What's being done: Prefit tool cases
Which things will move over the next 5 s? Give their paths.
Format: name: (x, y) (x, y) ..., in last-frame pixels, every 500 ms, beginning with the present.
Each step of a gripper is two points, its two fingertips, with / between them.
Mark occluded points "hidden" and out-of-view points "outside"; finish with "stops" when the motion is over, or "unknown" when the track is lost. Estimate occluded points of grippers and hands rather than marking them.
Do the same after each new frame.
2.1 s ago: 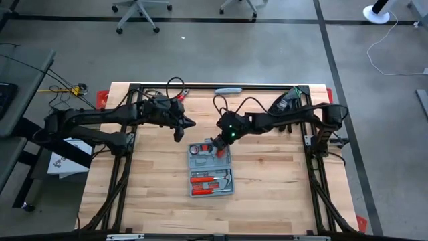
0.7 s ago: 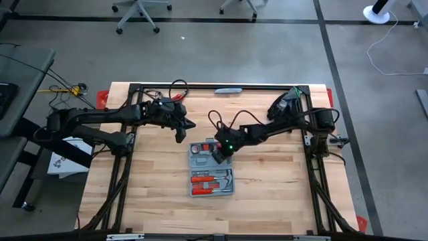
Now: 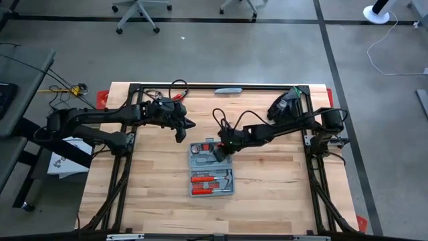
red-handled pliers: (178, 99) (178, 99) (178, 99) (178, 99) (178, 99) (178, 99) (179, 99) (179, 100) (180, 100) (187, 103) (201, 128)
robot's left gripper: (195, 124)/(195, 124) (195, 124)/(195, 124) (192, 125)/(192, 125) (192, 123)/(192, 123) (194, 122)/(194, 122) (187, 109)/(187, 109) (179, 99)/(182, 102) (175, 105)/(178, 108) (177, 109)/(178, 109) (184, 110)/(184, 111) (195, 134)/(195, 135)
robot's right gripper: (216, 152)/(218, 150) (223, 150)/(223, 150) (204, 148)/(204, 148) (205, 148)/(205, 148) (203, 149)/(203, 149) (212, 140)/(212, 140) (212, 141)/(212, 141) (212, 139)/(212, 139) (212, 136)/(212, 136) (219, 144)/(219, 144) (244, 142)/(244, 142)

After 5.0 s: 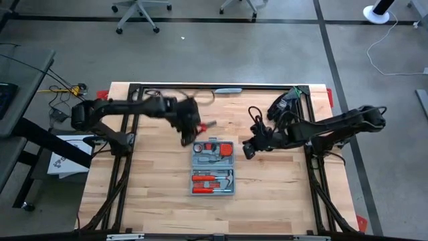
red-handled pliers: (201, 128) (207, 155) (209, 159) stops
robot's left gripper: (195, 134)/(195, 135) (202, 162)/(202, 163) (201, 167)/(201, 169) (205, 164)/(206, 165) (202, 161)/(202, 162) (205, 164)/(205, 165) (205, 157)/(206, 162) (203, 149)/(204, 153) (197, 152)/(198, 156) (190, 155)/(191, 158) (189, 155)/(190, 158)
robot's right gripper: (244, 142)/(244, 142) (245, 147)/(245, 147) (245, 147)/(245, 147) (245, 147)/(245, 147) (245, 147)/(245, 147) (245, 147)/(245, 147) (242, 149)/(242, 149) (221, 160)/(221, 160) (216, 160)/(216, 160) (200, 162)/(200, 162) (199, 163)/(199, 163)

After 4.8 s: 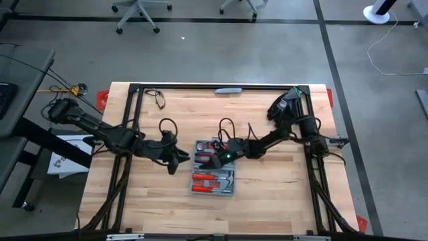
robot's left gripper: (189, 155)/(190, 158) (189, 155)/(190, 158) (188, 153)/(190, 156) (190, 147)/(191, 150) (202, 142)/(202, 145) (215, 131)/(215, 134) (216, 135)/(215, 137) (216, 137)/(215, 139) (218, 134)/(218, 136) (215, 140)/(215, 142) (214, 141)/(214, 143)
robot's right gripper: (200, 168)/(200, 168) (201, 163)/(201, 163) (200, 159)/(200, 159) (209, 154)/(209, 154) (232, 148)/(232, 148) (239, 162)/(239, 162) (248, 173)/(248, 173) stops

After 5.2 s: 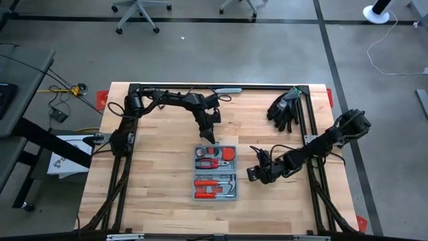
blue-grey plastic tool case: (215, 173) (215, 176) (215, 178) (216, 178) (216, 179) (216, 179) (216, 179) (216, 180) stops
red-handled pliers: (212, 163) (212, 166) (212, 168) (212, 169) (212, 170) (212, 170) (212, 170) stops
robot's left gripper: (214, 142)/(214, 143) (214, 145)/(214, 147) (213, 145)/(213, 147) (214, 144)/(214, 145) (212, 149)/(213, 151) (211, 148)/(211, 150) (211, 149)/(211, 151) (211, 150)/(211, 152) (211, 152)/(211, 152) (209, 150)/(209, 150) (210, 146)/(210, 147)

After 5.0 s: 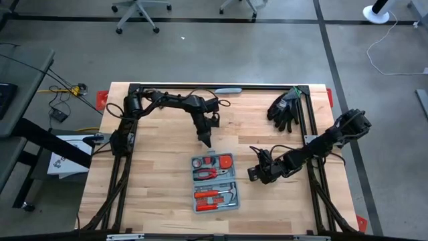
blue-grey plastic tool case: (215, 183) (215, 183) (215, 185) (213, 181) (211, 172) (210, 160) (210, 157) (210, 157) (211, 157) (212, 162) (213, 164)
orange-red tape measure: (225, 161) (225, 161) (226, 164) (224, 160) (221, 151) (219, 140) (219, 135) (219, 135) (222, 136) (222, 141) (222, 143)
red-handled pliers: (211, 173) (211, 173) (211, 175) (209, 172) (207, 163) (205, 152) (205, 148) (205, 148) (207, 148) (209, 153) (209, 155)
robot's left gripper: (210, 146)/(210, 147) (210, 151)/(210, 154) (211, 154)/(210, 156) (210, 156)/(210, 156) (206, 143)/(206, 143) (204, 129)/(204, 129) (204, 128)/(204, 128) (204, 129)/(204, 129) (206, 130)/(206, 130) (207, 136)/(207, 136) (207, 137)/(207, 137)
robot's right gripper: (252, 171)/(252, 171) (252, 171)/(252, 171) (252, 171)/(252, 171) (252, 171)/(253, 171) (252, 171)/(252, 171) (244, 174)/(244, 174) (237, 169)/(237, 169) (233, 174)/(233, 174) (233, 174)/(233, 174) (234, 175)/(234, 175) (232, 170)/(232, 170)

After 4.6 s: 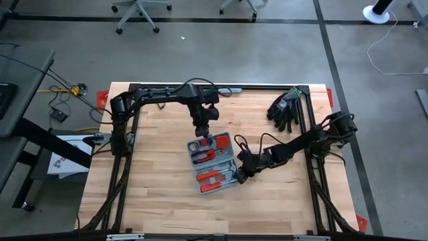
blue-grey plastic tool case: (213, 163) (213, 164) (213, 165) (213, 168) (211, 173) (206, 174) (205, 171) (204, 170) (209, 168) (219, 159) (222, 159)
robot's left gripper: (207, 138)/(207, 138) (207, 137)/(207, 137) (207, 138)/(207, 138) (208, 143)/(208, 143) (214, 170)/(214, 170) (210, 182)/(210, 184) (212, 175)/(212, 177) (188, 181)/(189, 182) (187, 179)/(188, 180) (199, 165)/(200, 166) (197, 144)/(198, 145)
robot's right gripper: (234, 175)/(234, 175) (234, 172)/(234, 172) (240, 188)/(240, 188) (234, 193)/(234, 193) (231, 186)/(231, 186) (235, 196)/(235, 196) (237, 189)/(237, 189) (227, 170)/(227, 170) (226, 162)/(226, 162) (229, 159)/(229, 159) (237, 137)/(237, 137)

